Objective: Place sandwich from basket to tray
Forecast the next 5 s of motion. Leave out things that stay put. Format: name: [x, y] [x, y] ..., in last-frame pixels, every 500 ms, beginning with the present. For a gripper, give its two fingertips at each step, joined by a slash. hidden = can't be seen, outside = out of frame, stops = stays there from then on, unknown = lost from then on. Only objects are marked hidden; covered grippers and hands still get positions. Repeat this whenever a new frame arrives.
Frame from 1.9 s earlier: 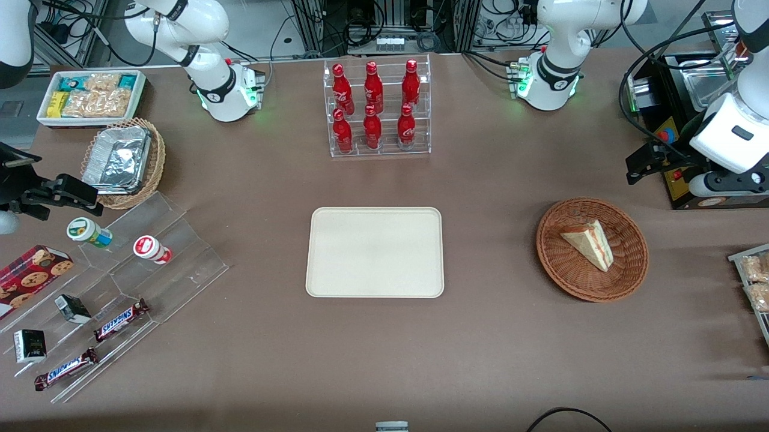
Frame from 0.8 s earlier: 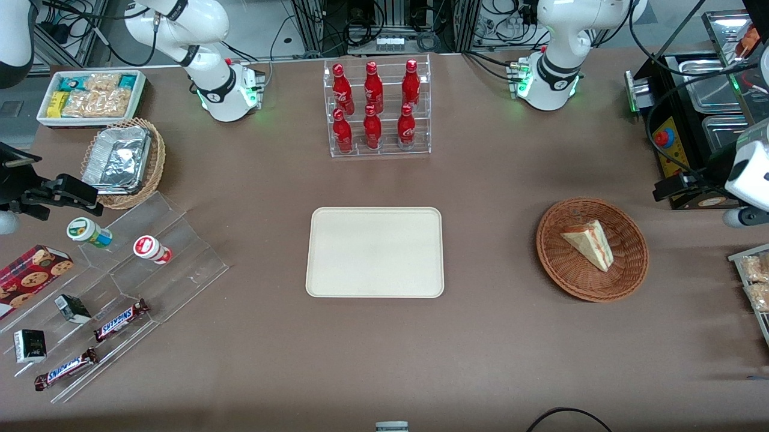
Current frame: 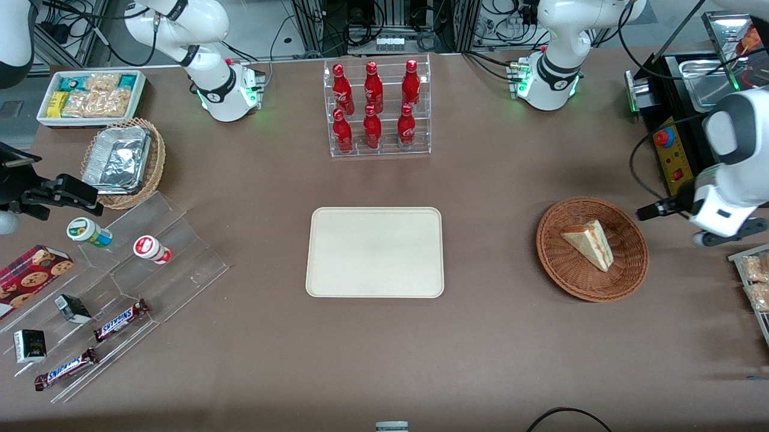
triangular sandwich: [590, 245] [590, 245] [590, 245] [590, 245] [590, 245] [590, 245] [602, 241] [558, 243] [496, 244] [452, 250] [424, 256]
gripper: [640, 216]/[675, 205] [612, 238]/[637, 219] [596, 248]/[615, 226] [591, 252]/[610, 231] [585, 251]/[601, 233] [585, 248]/[596, 237] [598, 243]/[610, 233] [552, 242]/[569, 235] [489, 234]/[505, 232] [440, 236]/[456, 236] [418, 244]/[434, 245]

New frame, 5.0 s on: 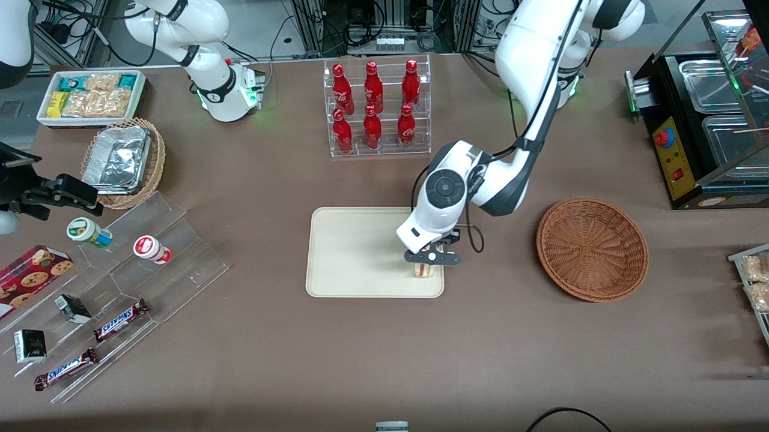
gripper: [419, 243]/[435, 244] [411, 253]/[427, 253] [405, 254]/[421, 254] [400, 254]/[425, 253] [408, 249]/[442, 246] [457, 243]/[496, 235] [540, 223]/[583, 218] [615, 195]/[659, 186] [654, 184]/[697, 174] [659, 183]/[703, 174] [653, 183]/[697, 175]

